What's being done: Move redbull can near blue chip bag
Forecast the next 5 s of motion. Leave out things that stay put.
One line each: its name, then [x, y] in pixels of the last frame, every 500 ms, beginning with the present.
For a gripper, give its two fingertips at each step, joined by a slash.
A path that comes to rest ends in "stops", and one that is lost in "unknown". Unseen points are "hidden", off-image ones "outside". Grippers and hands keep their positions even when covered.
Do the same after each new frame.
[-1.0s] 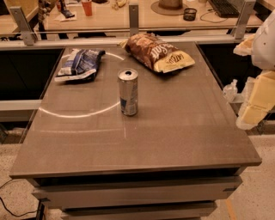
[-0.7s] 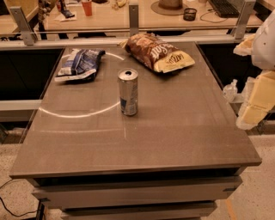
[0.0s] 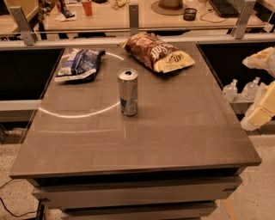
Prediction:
white gripper with yellow fingers: [244, 62]/[244, 125] [240, 71]/[240, 132] [232, 70]/[236, 135] [225, 72]/[230, 137] [220, 75]/[222, 137] [195, 81]/[197, 140] [180, 82]/[174, 139] [168, 80]/[153, 135] [157, 79]/[132, 132] [154, 76]/[127, 125] [154, 73]/[127, 119]

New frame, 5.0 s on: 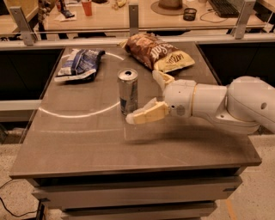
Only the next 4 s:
silver Red Bull can: [128, 92] [128, 92] [128, 92] [127, 95] [127, 94] [123, 79] [118, 68] [109, 66] [104, 63]
white gripper with yellow fingers: [154, 73]/[127, 119] [143, 73]/[120, 116] [133, 73]/[113, 113] [124, 83]/[114, 103] [122, 85]/[116, 98] [118, 70]/[112, 81] [113, 59]/[107, 70] [105, 56]/[99, 66] [101, 54]/[94, 64]

